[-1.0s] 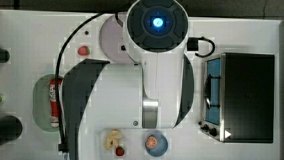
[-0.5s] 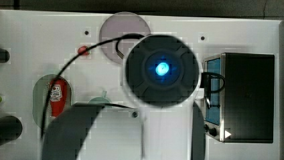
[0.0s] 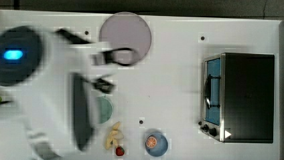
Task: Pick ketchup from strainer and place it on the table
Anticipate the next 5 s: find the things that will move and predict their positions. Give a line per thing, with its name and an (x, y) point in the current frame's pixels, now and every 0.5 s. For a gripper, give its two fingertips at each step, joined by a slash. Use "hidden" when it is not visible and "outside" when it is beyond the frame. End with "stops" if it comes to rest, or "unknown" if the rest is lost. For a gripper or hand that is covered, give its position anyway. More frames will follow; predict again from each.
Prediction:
red ketchup bottle: hidden (57, 101) (57, 101) (57, 101) (57, 100) (57, 98) (49, 95) (40, 85) hidden hidden (159, 64)
gripper: (105, 85)/(77, 71) (48, 106)/(22, 104) (40, 106)/(16, 108) (61, 107)/(42, 108) (68, 104)/(50, 103) (64, 101)/(51, 101) (55, 102)/(39, 100) (41, 93)/(23, 90) (89, 73)/(74, 68) (159, 66)/(145, 58) (167, 74)/(153, 68)

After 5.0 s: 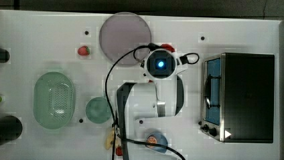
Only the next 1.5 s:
red ketchup bottle: (159, 64) (147, 82) (146, 84) hidden
gripper: (166, 76)/(152, 70) (154, 93)/(141, 88) (157, 94)/(139, 88) (162, 83)/(143, 72)

